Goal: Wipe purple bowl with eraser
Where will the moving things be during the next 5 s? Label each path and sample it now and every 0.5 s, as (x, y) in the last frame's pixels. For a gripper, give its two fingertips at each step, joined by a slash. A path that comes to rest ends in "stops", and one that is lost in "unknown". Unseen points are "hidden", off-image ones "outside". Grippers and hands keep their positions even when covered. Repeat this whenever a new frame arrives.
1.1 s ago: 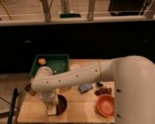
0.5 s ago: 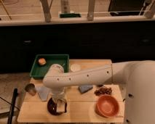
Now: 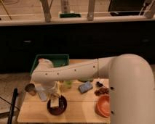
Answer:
wooden block eraser: (55, 102) (53, 110) (60, 110) (58, 104) (52, 107) (57, 109) (61, 106) (56, 103) (51, 103) stops
robot's right gripper: (54, 99)/(52, 100) (50, 107)/(49, 107) (60, 107)/(58, 108) (59, 100)/(57, 100) (48, 104)/(47, 105) (55, 108)/(54, 108) (62, 103)/(60, 103) (52, 101)/(51, 101) (49, 101)/(48, 102) stops

